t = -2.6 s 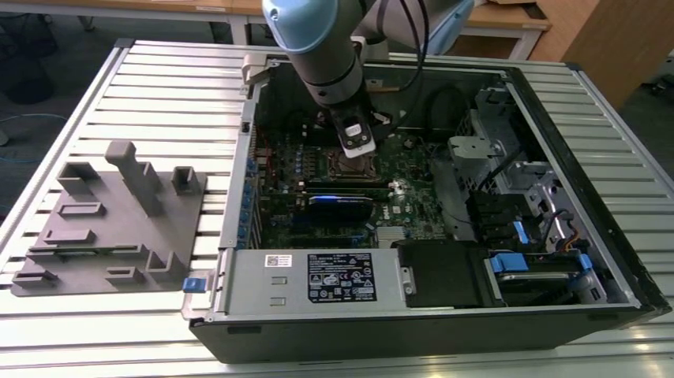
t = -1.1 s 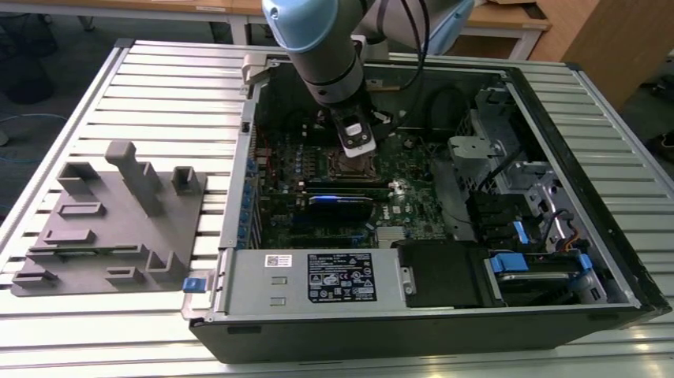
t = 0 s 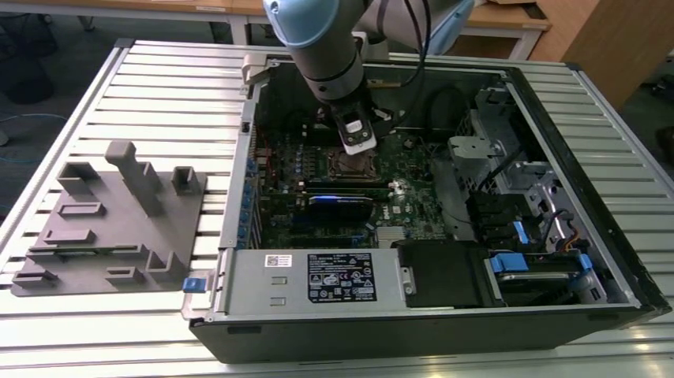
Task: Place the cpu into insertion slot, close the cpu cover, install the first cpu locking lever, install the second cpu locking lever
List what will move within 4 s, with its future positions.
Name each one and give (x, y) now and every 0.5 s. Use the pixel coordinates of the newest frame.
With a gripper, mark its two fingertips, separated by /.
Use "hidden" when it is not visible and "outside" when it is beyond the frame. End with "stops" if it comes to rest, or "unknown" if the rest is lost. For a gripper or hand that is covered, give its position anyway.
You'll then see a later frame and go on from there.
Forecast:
gripper: (364, 147)/(364, 147) (357, 149)/(357, 149) (355, 150)/(355, 150) (356, 148)/(356, 148) (356, 144)/(355, 144) (353, 145)/(353, 145) (351, 146)/(351, 146) (350, 143)/(350, 143) (350, 139)/(350, 139)

